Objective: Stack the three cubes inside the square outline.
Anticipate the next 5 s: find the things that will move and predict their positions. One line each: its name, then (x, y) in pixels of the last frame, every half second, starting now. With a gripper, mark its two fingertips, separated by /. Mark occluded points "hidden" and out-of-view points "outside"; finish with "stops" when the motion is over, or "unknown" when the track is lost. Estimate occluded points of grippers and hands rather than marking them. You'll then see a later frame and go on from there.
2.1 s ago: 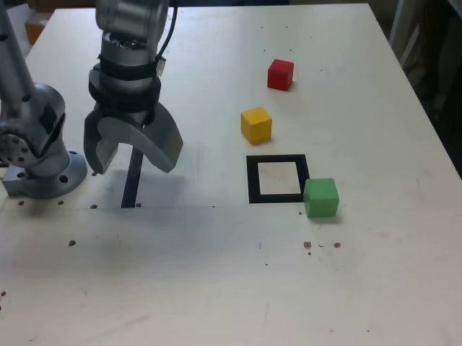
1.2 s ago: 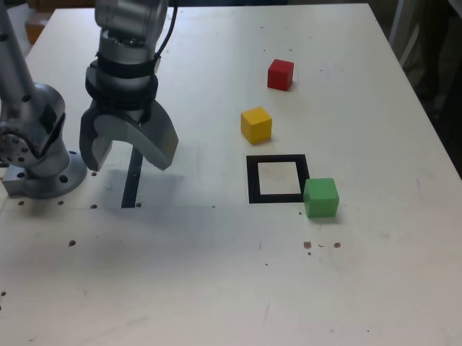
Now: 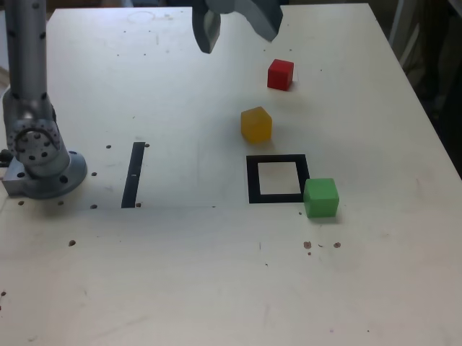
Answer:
red cube: (280, 75) (280, 75) (280, 75) (280, 75) (279, 75) (277, 75) (269, 77) (254, 84) (240, 112) (256, 142) (272, 162)
gripper: (276, 57)/(217, 44) (290, 62)/(240, 47) (295, 80)/(252, 64) (295, 91)/(256, 75) (293, 89)/(265, 78) (286, 86)/(268, 80) (289, 61)/(273, 56) (277, 68)/(259, 62) (251, 127)/(230, 121) (269, 154)/(247, 150) (285, 179)/(265, 174)

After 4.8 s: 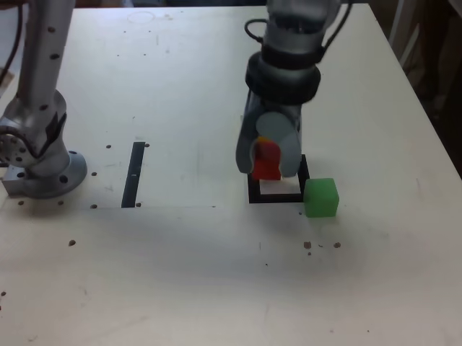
red cube: (266, 161) (280, 165) stops
gripper: (278, 172)/(257, 168) (292, 177)/(270, 173) (314, 184)/(269, 175) (329, 175)/(266, 163) (305, 113)/(241, 107) (278, 113)/(223, 109) (271, 131)/(234, 125) (268, 134)/(241, 131) (263, 135)/(244, 133) (267, 135)/(250, 133) (271, 128)/(252, 125)

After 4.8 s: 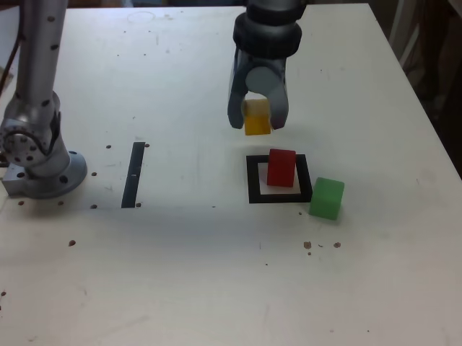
yellow cube: (257, 117) (269, 127) (278, 137) (280, 145) (281, 146) stops
green cube: (327, 199) (327, 199) (327, 199) (327, 199) (327, 199) (327, 199) (327, 199) (327, 199) (328, 199) (335, 197) (344, 193)
gripper: (266, 127)/(248, 124) (283, 137)/(262, 134) (291, 148)/(271, 144) (290, 155)/(270, 151) (326, 162)/(266, 148) (328, 160)/(262, 146) (378, 142)/(297, 129) (384, 176)/(307, 156) (379, 215)/(310, 189) (383, 224)/(319, 199) (376, 214)/(318, 191)

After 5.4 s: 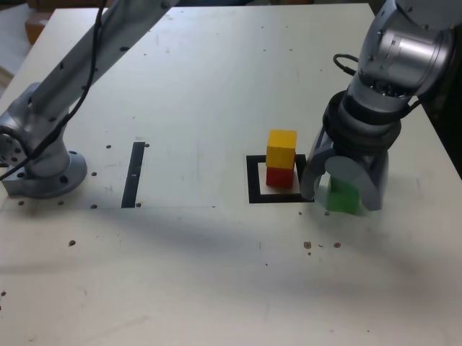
green cube: (344, 194) (339, 192) (337, 169) (337, 133) (311, 119) (279, 110) (271, 119) (281, 125) stops
gripper: (352, 206)/(320, 193) (338, 203)/(320, 196) (331, 191)/(322, 188) (338, 142)/(331, 140) (282, 109)/(275, 107) (274, 111)/(267, 109) (271, 125)/(264, 123) (282, 132)/(272, 129) (333, 144)/(267, 123) (320, 129)/(253, 109) (239, 85)/(168, 69)

